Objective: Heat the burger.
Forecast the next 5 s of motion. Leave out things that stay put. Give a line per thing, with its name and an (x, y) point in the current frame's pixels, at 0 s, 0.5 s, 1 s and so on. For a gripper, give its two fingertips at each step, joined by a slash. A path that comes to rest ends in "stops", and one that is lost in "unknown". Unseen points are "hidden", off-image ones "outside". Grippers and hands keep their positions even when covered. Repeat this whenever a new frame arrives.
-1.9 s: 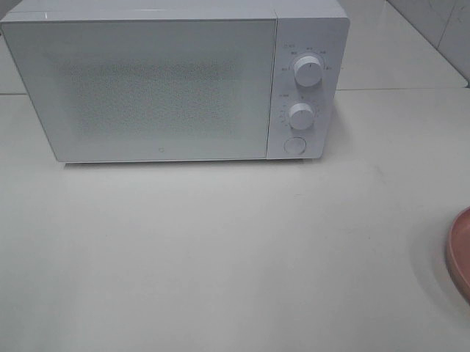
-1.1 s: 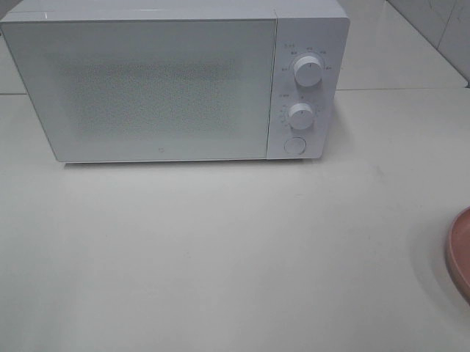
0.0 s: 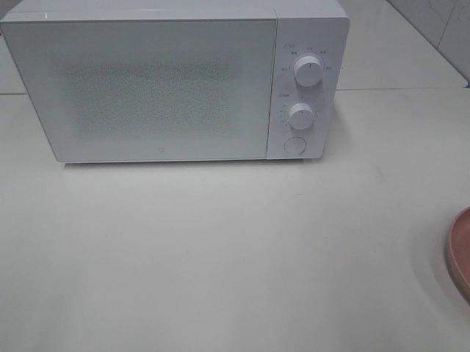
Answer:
black robot gripper: outside outside outside (449, 71)/(453, 63) (424, 76)/(429, 65) (405, 99)/(410, 88) (378, 126)/(383, 118) (351, 154)/(356, 148) (322, 173)/(327, 168) (314, 166)/(320, 161) (332, 184)/(335, 190)

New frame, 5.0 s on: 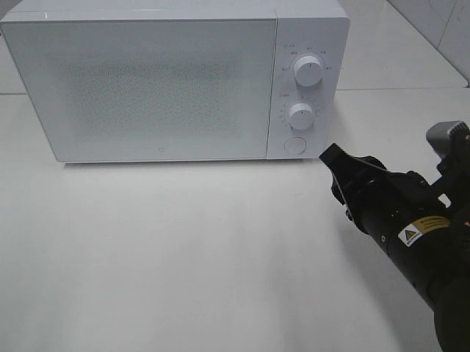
white microwave door: (147, 91) (147, 91) (147, 91) (147, 91) (147, 91) (147, 91) (147, 91) (147, 91) (147, 91) (147, 91) (134, 103)
black robot gripper: (333, 185)/(336, 192) (340, 165)/(340, 175) (330, 163)/(331, 173) (321, 161)/(322, 170) (300, 155)/(300, 162) (292, 145)/(292, 152) (293, 144)/(293, 150) stops

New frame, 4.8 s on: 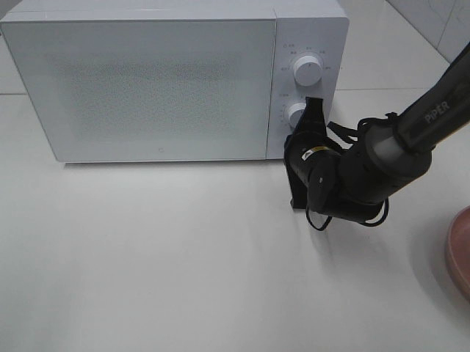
white microwave door: (147, 91) (115, 121) (84, 152) (59, 176) stops
black robot gripper: (292, 141)/(292, 147) (292, 141)/(292, 148) (292, 141)/(292, 148) (291, 143)/(291, 149) (286, 148)/(287, 154) (281, 154)/(284, 160) (283, 189)/(297, 194) (320, 221)/(345, 224) (383, 223)/(411, 224) (441, 220)/(459, 216) (464, 218)/(469, 211)

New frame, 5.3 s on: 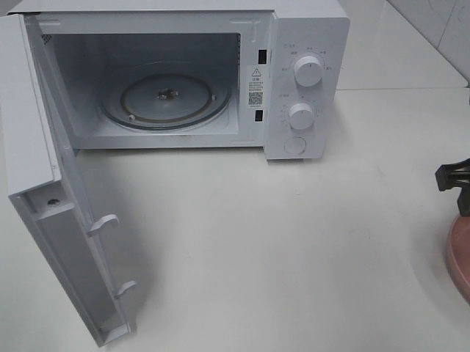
black robot gripper: (463, 213)/(469, 207) (450, 221)/(466, 209) (438, 254)/(462, 238) (427, 267)/(452, 249) (420, 273)/(449, 253) (433, 276)/(455, 260) (445, 280)/(460, 266) (456, 283)/(465, 270) (459, 278)/(466, 267) (463, 267)/(468, 257) (464, 267)/(468, 256)

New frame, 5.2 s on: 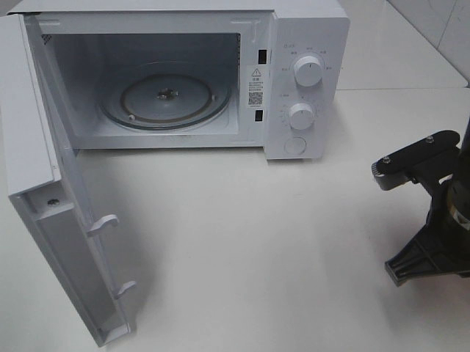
pink plate: hidden (466, 223) (457, 220) (442, 216) (404, 211) (366, 206) (321, 204) (297, 201) (281, 203) (279, 201) (270, 187)
burger: hidden hidden hidden (449, 181) (402, 172) (354, 163) (300, 162) (271, 161) (252, 166) (250, 169) (242, 156)
black robot gripper: (463, 268)/(468, 257) (458, 254)/(466, 233) (458, 243)/(466, 220) (454, 236)/(461, 214) (428, 224)/(433, 200) (402, 212)/(404, 186) (362, 207)/(359, 181) (340, 198)/(335, 173) (331, 192)/(325, 167) (333, 183)/(328, 159) (328, 168)/(322, 144)

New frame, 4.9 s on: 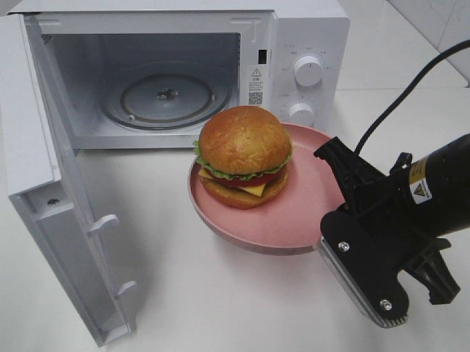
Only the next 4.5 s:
pink plate: (272, 188) (261, 183) (227, 167) (199, 150) (188, 140) (181, 139) (173, 139) (163, 121) (161, 109) (162, 99)
burger: (244, 156) (233, 153) (202, 137) (174, 122) (164, 112) (159, 112) (151, 112) (144, 96) (142, 82) (141, 70)
black robot gripper: (330, 169)/(325, 144) (316, 165)/(311, 142) (278, 147)/(272, 125) (245, 132)/(239, 110) (230, 118)/(224, 98) (218, 115)/(212, 95) (206, 112)/(201, 93) (194, 97)/(190, 79) (189, 86)/(185, 69) (184, 79)/(180, 62)

